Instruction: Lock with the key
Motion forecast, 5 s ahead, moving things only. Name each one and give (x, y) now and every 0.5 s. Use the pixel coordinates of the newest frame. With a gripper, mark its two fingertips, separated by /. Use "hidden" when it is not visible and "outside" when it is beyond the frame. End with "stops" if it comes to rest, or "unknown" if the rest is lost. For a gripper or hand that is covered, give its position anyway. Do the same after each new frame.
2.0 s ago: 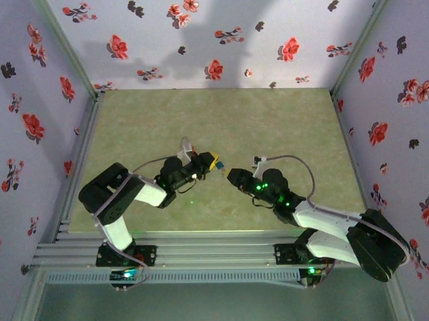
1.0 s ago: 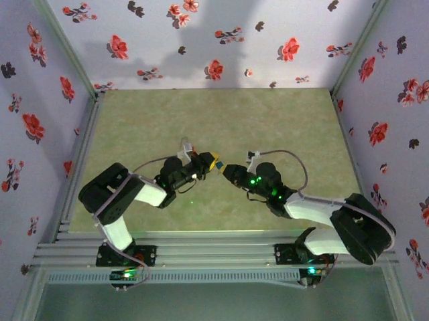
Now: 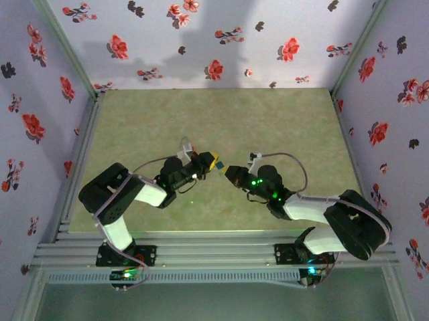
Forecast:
small blue padlock: (219, 164) (221, 165) (223, 166) (221, 160) (224, 160) (237, 156) (245, 154) stops
small silver keys: (222, 171) (225, 172) (227, 173) (228, 178) (240, 177) (261, 174) (270, 179) (274, 184) (275, 185) stops
robot's left gripper: (218, 155)/(218, 154) (220, 156)/(220, 156) (222, 156)/(222, 156) (219, 152)/(219, 152) (223, 152)/(223, 151) (237, 148)/(237, 148) (245, 147)/(245, 147) (247, 145)/(247, 145) (246, 144)/(246, 144) (244, 144)/(246, 143) (240, 144)/(248, 140)
robot's right gripper: (224, 169)/(224, 169) (227, 171)/(227, 171) (229, 171)/(229, 171) (230, 176)/(230, 176) (244, 175)/(244, 175) (264, 173)/(264, 173) (271, 178)/(271, 178) (275, 184)/(276, 184) stops

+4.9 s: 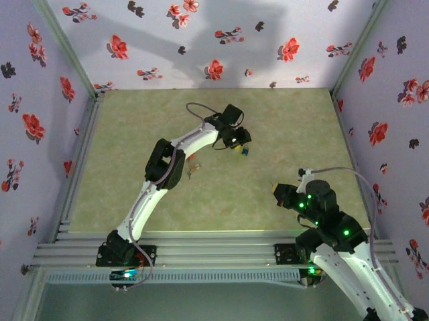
small silver keys: (273, 187) (269, 187) hidden hidden hidden (253, 154) (251, 152) (250, 151) (250, 152) (250, 152) hidden
robot's left gripper: (241, 144)/(247, 141) (219, 132)/(235, 126) (184, 132)/(207, 127) (157, 161)/(180, 156) (147, 166)/(171, 161) (146, 166)/(169, 160) stops
robot's right gripper: (275, 186)/(275, 186) (269, 184)/(269, 184) (260, 177)/(260, 177) (258, 160)/(258, 160) (254, 152)/(254, 153) (255, 151)/(255, 151) (253, 147)/(253, 147) (253, 149)/(253, 149) (252, 148)/(254, 149) (238, 150)/(251, 154) (207, 161)/(229, 165)

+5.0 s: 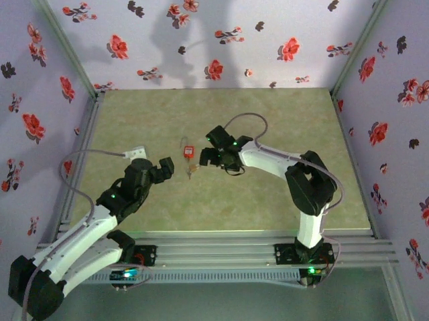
robot's left gripper: (143, 165)/(166, 159) (142, 166)/(165, 159) (141, 165)/(165, 159) (141, 165)/(165, 159) (141, 165)/(164, 159) (141, 165)/(164, 159) (139, 165)/(163, 158) (132, 168)/(155, 160) stops
robot's right gripper: (206, 161)/(228, 165) (191, 162)/(209, 165) (186, 166)/(199, 167) (185, 168)/(197, 169) (187, 169)/(197, 169) (188, 169)/(196, 170) (191, 171)/(200, 171) (190, 170)/(199, 170) (185, 165)/(195, 167) stops

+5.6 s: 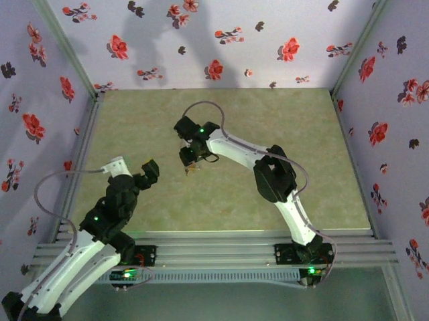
robot's left gripper: (127, 168)/(150, 160) (119, 171)/(141, 161) stops
robot's right gripper: (188, 160)/(200, 155) (194, 176)/(200, 165) (188, 168)/(191, 158) (191, 172)/(193, 162) (191, 177)/(193, 169) (191, 176)/(192, 170) (194, 174)/(195, 171) (196, 176)/(198, 171) (180, 154)/(192, 147) (181, 161)/(193, 157) (184, 164)/(195, 161)

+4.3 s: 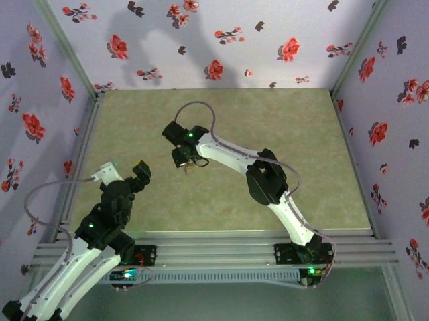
brass padlock with keys: (191, 167) (191, 167) (191, 167) (191, 167) (198, 173) hidden (209, 165) stops
robot's right gripper: (181, 161)/(195, 156) (183, 163)/(194, 160) (186, 165)/(194, 162) (188, 167)/(194, 165) (194, 169)/(198, 168) (213, 190)/(217, 187) (214, 160)/(228, 156) (203, 161)/(219, 162) (206, 158)/(219, 163) (205, 159)/(216, 165) (206, 161)/(214, 166)

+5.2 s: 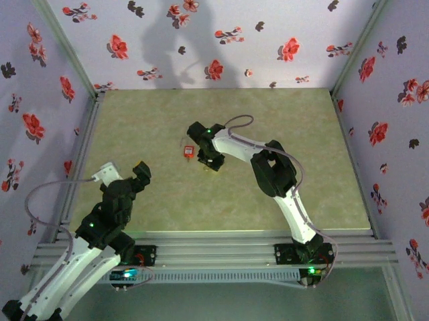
robot's left gripper: (117, 174)/(139, 162) (117, 174)/(139, 162) (121, 173)/(143, 162) (147, 168)/(168, 163) (156, 171)/(174, 166) (152, 172)/(171, 168) stops
robot's right gripper: (207, 163)/(215, 167) (210, 164)/(214, 167) (210, 164)/(214, 166) (207, 161)/(209, 162) (206, 162)/(209, 165) (199, 151)/(207, 155) (200, 158)/(207, 161) (201, 160)/(207, 161) (202, 161)/(208, 161) (203, 161)/(208, 161) (209, 162)/(214, 162)

